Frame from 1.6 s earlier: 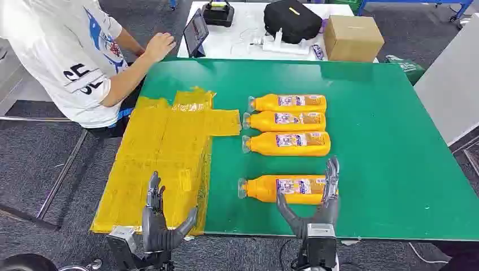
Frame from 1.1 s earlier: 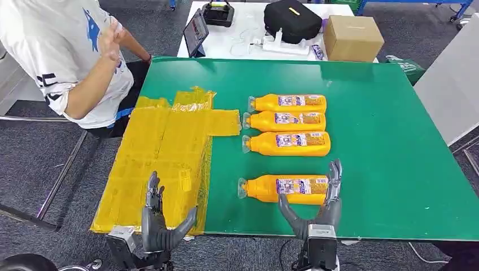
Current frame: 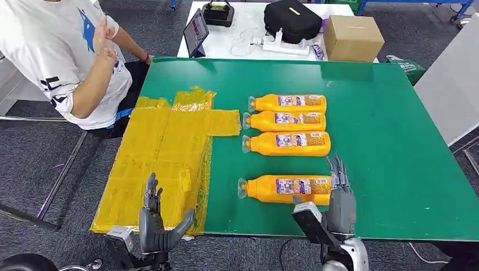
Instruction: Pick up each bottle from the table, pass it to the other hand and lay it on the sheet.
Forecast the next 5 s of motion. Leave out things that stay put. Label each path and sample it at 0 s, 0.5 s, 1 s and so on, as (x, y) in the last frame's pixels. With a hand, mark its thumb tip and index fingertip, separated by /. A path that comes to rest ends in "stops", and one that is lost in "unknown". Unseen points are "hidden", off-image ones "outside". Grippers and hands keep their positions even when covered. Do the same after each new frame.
orange juice bottle: (289, 189) (289, 185) (289, 182) (289, 179) (297, 182) (308, 185) (311, 183) (289, 160) (265, 145) (233, 160) (201, 175)
orange juice bottle: (288, 144) (288, 144) (288, 144) (288, 144) (288, 144) (288, 144) (289, 144) (290, 144) (293, 148) (297, 167) (302, 186)
left robot hand: (192, 210)/(153, 174) (196, 210)/(158, 172) (198, 209)/(162, 170) (200, 208)/(166, 169) (201, 208)/(169, 170) (203, 208)/(172, 171) (206, 207)/(177, 169) (211, 202)/(187, 158) (216, 198)/(197, 149) (220, 200)/(203, 148) (224, 201)/(209, 147)
right robot hand: (296, 197)/(329, 156) (297, 194)/(316, 161) (296, 191)/(306, 162) (293, 189)/(300, 157) (300, 193)/(302, 161) (311, 198)/(306, 169) (314, 199)/(308, 170) (292, 182)/(300, 147) (269, 172)/(286, 133) (244, 191)/(253, 147) (218, 210)/(219, 162)
human hand on the left: (100, 25)/(105, 15) outside outside (124, 24)/(126, 13) (128, 27)/(131, 23) (133, 32)/(139, 36) (148, 46)/(155, 57) (201, 102)/(210, 112) (237, 141)/(247, 150) (204, 110)/(217, 117) (171, 79)/(186, 84)

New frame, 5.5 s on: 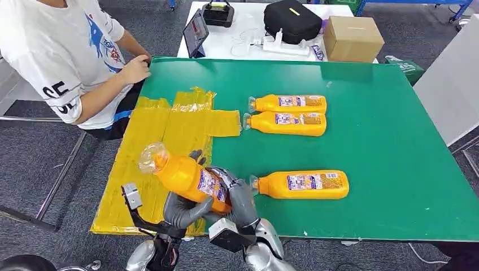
orange juice bottle: (190, 180) (192, 182) (189, 182) (158, 165) (127, 147) (143, 151) (159, 154) (158, 159) (157, 163) (154, 168) (150, 169)
left robot hand: (211, 199)/(200, 151) (215, 195)/(202, 159) (213, 192)/(201, 159) (184, 171)/(158, 151) (156, 149)/(114, 144) (159, 161)/(146, 144) (161, 174)/(179, 145) (162, 177)/(179, 150) (168, 180)/(181, 150) (170, 184)/(180, 150) (170, 173)/(164, 127)
right robot hand: (205, 214)/(207, 168) (205, 216)/(205, 167) (199, 220)/(205, 168) (229, 211)/(238, 155) (259, 201)/(272, 141) (268, 201)/(284, 132) (278, 201)/(297, 122) (278, 201)/(295, 122) (279, 201)/(296, 123) (275, 201)/(289, 127) (269, 201)/(277, 133)
human hand on the left: (145, 56)/(150, 61) (129, 49)/(145, 58) (132, 55)/(148, 68) (135, 49)/(150, 63) (138, 43)/(153, 58) (133, 43)/(149, 57) (129, 44)/(146, 57) (131, 59)/(142, 73) (130, 57)/(137, 68) (132, 58)/(138, 68) (134, 54)/(139, 63)

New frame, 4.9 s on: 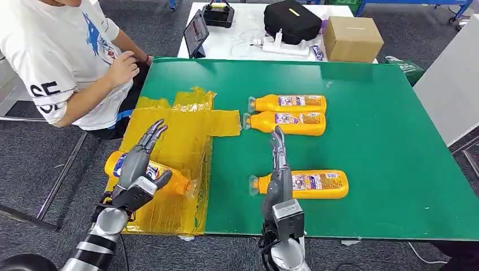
orange juice bottle: (149, 174) (157, 147) (164, 120) (171, 98) stops
orange juice bottle: (301, 185) (301, 185) (301, 185) (302, 184) (309, 182) (316, 179) (320, 173) (312, 157) (304, 140) (292, 130) (262, 146)
orange juice bottle: (287, 124) (287, 124) (287, 124) (287, 124) (287, 124) (287, 124) (288, 124) (292, 129) (297, 133) (301, 140) (303, 159)
left robot hand: (169, 172)/(166, 126) (172, 177)/(156, 133) (174, 182)/(146, 141) (177, 186)/(139, 146) (182, 184)/(147, 145) (187, 181)/(155, 143) (192, 180)/(162, 142) (196, 182)/(167, 144) (200, 184)/(172, 145) (204, 187)/(178, 147) (211, 195)/(188, 151)
right robot hand: (266, 202)/(274, 133) (281, 195)/(290, 137) (296, 187)/(307, 142) (310, 182)/(319, 147) (316, 185)/(315, 152) (322, 189)/(310, 157) (324, 189)/(307, 157) (312, 174)/(308, 139) (300, 159)/(308, 120) (285, 150)/(303, 109) (256, 167)/(270, 125)
human hand on the left: (132, 52)/(137, 61) (139, 63)/(146, 70) (146, 73)/(156, 79) (158, 83)/(169, 89) (190, 91)/(200, 100) (222, 100)/(231, 111) (248, 107)/(255, 120) (249, 110)/(256, 122) (250, 112)/(257, 124) (243, 109)/(249, 121) (199, 87)/(206, 95)

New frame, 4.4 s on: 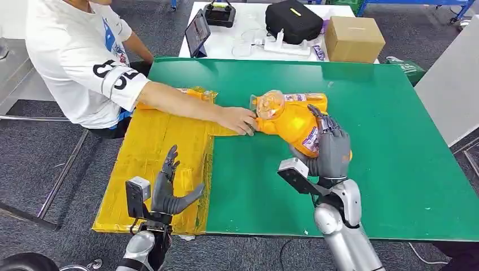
orange juice bottle: (298, 127) (268, 143) (239, 159) (212, 172) (200, 177) (201, 177) (195, 180) (194, 177) (190, 171) (167, 156) (149, 137)
orange juice bottle: (301, 136) (303, 155) (305, 174) (306, 189) stops
left robot hand: (203, 185)/(176, 146) (210, 193)/(186, 151) (217, 201)/(196, 155) (221, 207)/(204, 158) (214, 204)/(204, 154) (219, 194)/(210, 152) (212, 192)/(207, 156) (211, 188)/(206, 152) (204, 176)/(194, 143) (182, 154)/(159, 131) (167, 137)/(136, 116)
right robot hand: (290, 147)/(309, 106) (262, 164)/(276, 122) (233, 180)/(244, 138) (209, 195)/(216, 153) (201, 202)/(208, 160) (203, 204)/(211, 161) (201, 208)/(208, 165) (201, 208)/(209, 161) (208, 199)/(222, 149) (227, 190)/(246, 135) (250, 185)/(272, 126)
human hand on the left: (251, 114)/(257, 126) (208, 91)/(215, 100) (164, 68)/(172, 74) (126, 48)/(134, 51) (107, 37)/(117, 39) (110, 36)/(120, 38) (115, 34)/(124, 38) stops

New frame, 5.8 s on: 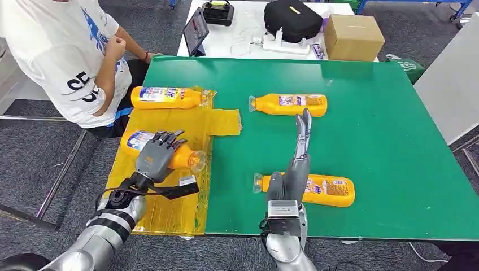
orange juice bottle: (162, 150) (168, 157) (172, 161) (171, 161) (169, 160) (168, 162) (164, 166) (163, 171) (170, 126) (171, 114) (171, 114)
left robot hand: (169, 169)/(186, 140) (176, 180)/(193, 147) (180, 187)/(197, 151) (177, 186)/(194, 150) (172, 183)/(189, 147) (167, 184)/(184, 149) (162, 186)/(180, 149) (150, 182)/(164, 143) (150, 186)/(151, 141) (174, 188)/(155, 135) (194, 190)/(160, 134)
right robot hand: (275, 174)/(299, 116) (274, 173)/(293, 117) (273, 173)/(289, 117) (272, 174)/(288, 118) (273, 175)/(289, 121) (276, 177)/(292, 123) (277, 178)/(293, 125) (277, 178)/(293, 126) (277, 178)/(293, 126) (271, 176)/(300, 130) (282, 180)/(312, 142)
human hand on the left: (116, 37)/(125, 42) (117, 39)/(126, 43) (118, 40)/(127, 44) (120, 47)/(129, 51) (121, 55)/(130, 59) (122, 56)/(131, 60) (121, 55)/(130, 59) (134, 107)/(141, 115) (144, 105)/(152, 114) (137, 68)/(145, 75) (123, 42)/(131, 48)

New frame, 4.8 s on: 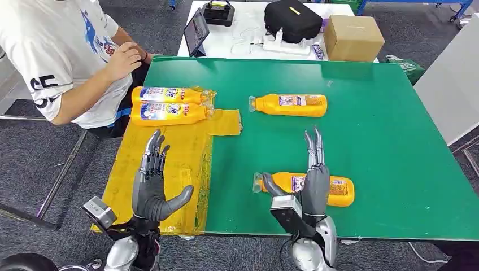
orange juice bottle: (306, 189) (305, 187) (305, 177) (306, 163) (307, 165) (312, 166) (296, 150) (301, 111) (315, 120) (243, 157) (197, 178)
left robot hand: (192, 188)/(159, 130) (197, 192)/(160, 141) (201, 189)/(167, 138) (205, 182)/(176, 134) (209, 179)/(180, 135) (210, 179)/(183, 138) (210, 182)/(184, 143) (209, 180)/(183, 141) (209, 176)/(191, 135) (213, 189)/(200, 145) (210, 195)/(204, 148)
right robot hand: (266, 174)/(306, 133) (307, 187)/(321, 157) (315, 190)/(329, 150) (311, 180)/(320, 142) (307, 178)/(301, 147) (311, 175)/(305, 146) (297, 168)/(297, 135) (294, 138)/(323, 105) (302, 145)/(339, 118) (243, 184)/(262, 148) (206, 206)/(215, 165)
human hand on the left: (131, 43)/(139, 49) (111, 40)/(118, 46) (127, 37)/(135, 42) (178, 34)/(189, 36) (177, 38)/(189, 41) (112, 47)/(118, 52) (120, 52)/(129, 58) (135, 38)/(144, 48) (184, 40)/(198, 40) (179, 43)/(192, 45) (178, 44)/(191, 47)

